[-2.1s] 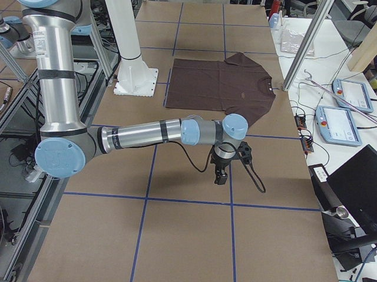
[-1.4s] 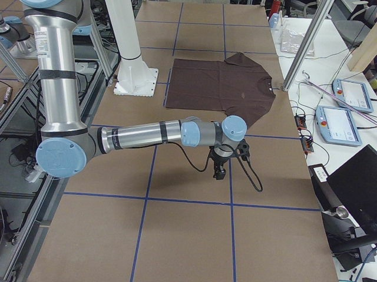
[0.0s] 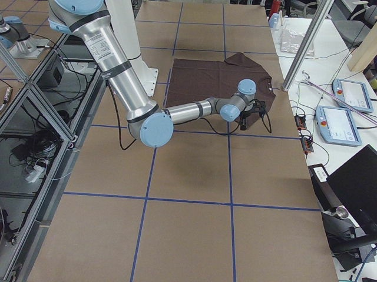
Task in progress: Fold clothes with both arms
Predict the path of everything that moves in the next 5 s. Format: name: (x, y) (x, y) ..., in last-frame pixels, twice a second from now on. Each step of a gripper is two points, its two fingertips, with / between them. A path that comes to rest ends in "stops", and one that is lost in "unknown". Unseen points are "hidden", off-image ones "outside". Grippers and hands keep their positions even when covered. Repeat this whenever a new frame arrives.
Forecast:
robot's left gripper: outside outside outside outside outside outside outside (217, 1)/(215, 5) (224, 28)/(225, 34) (234, 46)/(236, 51) (238, 50)/(240, 54)
robot's right gripper: (243, 118)/(242, 130) (246, 120)/(245, 129) (246, 123)/(246, 130) (247, 125)/(247, 126) (245, 114)/(245, 114) (245, 100)/(245, 100) (248, 95)/(248, 96) (245, 88)/(243, 96) (234, 88)/(231, 101) (224, 94)/(222, 108) (223, 93)/(220, 107)

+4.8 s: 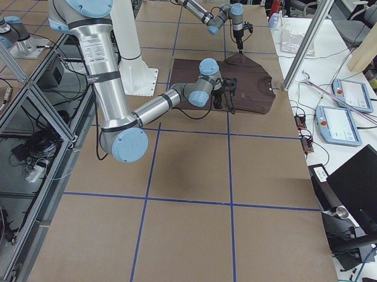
robot's left gripper: (238, 49)/(240, 53) (239, 50)/(240, 54) (239, 52)/(240, 55) (240, 54)/(240, 54) (244, 57)/(244, 57) (245, 64)/(245, 64) (247, 65)/(247, 65) (240, 63)/(242, 65) (223, 55)/(224, 57) (215, 49)/(217, 50) (215, 49)/(216, 50)
robot's right gripper: (223, 94)/(220, 108) (223, 93)/(221, 107) (223, 93)/(220, 107) (223, 93)/(220, 107) (223, 93)/(220, 107) (223, 93)/(220, 107) (223, 95)/(221, 108) (221, 91)/(218, 104) (199, 84)/(192, 95) (181, 92)/(173, 102) (173, 98)/(165, 106)

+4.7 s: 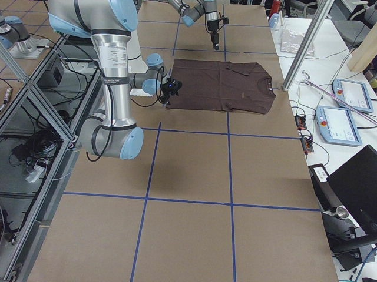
robot's left gripper: (215, 49)/(216, 50) (215, 49)/(216, 51) (214, 49)/(216, 51) (214, 48)/(216, 49) (198, 47)/(201, 49) (178, 55)/(182, 59) (172, 57)/(176, 61) (173, 58)/(175, 61) (173, 59)/(175, 61) (174, 59)/(174, 59) (167, 55)/(167, 55)
robot's right gripper: (177, 95)/(169, 104) (171, 100)/(164, 107) (170, 103)/(164, 109) (167, 106)/(167, 106) (167, 102)/(167, 102) (167, 101)/(167, 102) (167, 102)/(167, 102) (167, 101)/(167, 102) (167, 101)/(167, 101) (167, 101)/(167, 101) (161, 98)/(161, 98)

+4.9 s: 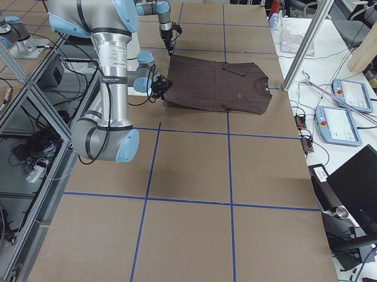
dark brown T-shirt: (216, 85) (217, 85) (217, 86) (222, 86) (227, 86) (229, 86) stops
robot's left gripper: (170, 56)/(170, 56) (159, 50)/(159, 50) (182, 51)/(182, 51) (212, 52)/(212, 52) (231, 53)/(231, 53) (235, 56)/(236, 56) (237, 57)/(237, 57) (237, 57)/(237, 57) (233, 53)/(235, 54) stops
robot's right gripper: (163, 99)/(162, 99) (158, 93)/(158, 93) (179, 93)/(178, 93) (214, 95)/(214, 96) (240, 98)/(240, 98) (248, 102)/(248, 103) (250, 105)/(250, 105) (251, 103)/(250, 104) (237, 99)/(234, 104) (218, 100)/(212, 107) (211, 103)/(205, 110)

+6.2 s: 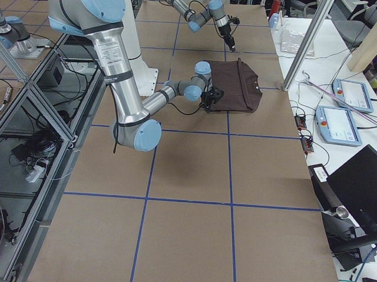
dark brown T-shirt: (230, 86) (214, 91) (190, 97) (179, 100) (179, 100) (179, 100) (179, 100) (179, 99) (184, 96) (198, 87) (215, 82)
robot's left gripper: (231, 50)/(233, 52) (229, 46)/(231, 47) (225, 42)/(227, 42) (214, 50)/(217, 51) (198, 61)/(201, 63) (190, 66)/(192, 69) (187, 67)/(190, 70) (187, 69)/(188, 70) (189, 65)/(189, 65) (213, 55)/(213, 56) (243, 59)/(243, 59)
robot's right gripper: (208, 108)/(208, 108) (178, 95)/(178, 95) (143, 90)/(143, 91) (154, 90)/(149, 98) (189, 85)/(180, 97) (203, 86)/(194, 97) (204, 86)/(195, 97) (204, 86)/(195, 97) (204, 85)/(195, 97) (204, 79)/(196, 91) (205, 76)/(197, 88)

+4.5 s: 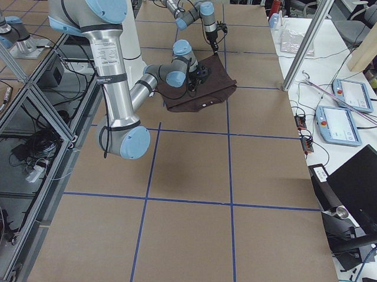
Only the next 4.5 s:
dark brown T-shirt: (199, 86) (216, 82) stops
robot's left gripper: (214, 55)/(215, 55) (244, 60)/(244, 60) (239, 53)/(242, 55) (230, 46)/(232, 46) stops
robot's right gripper: (204, 79)/(196, 91) (205, 76)/(197, 88) (208, 77)/(200, 88) (199, 77)/(194, 88) (190, 80)/(187, 90) (182, 84)/(181, 93) (180, 90)/(181, 99) (180, 95)/(182, 104) (185, 85)/(181, 94) (185, 87)/(180, 92)

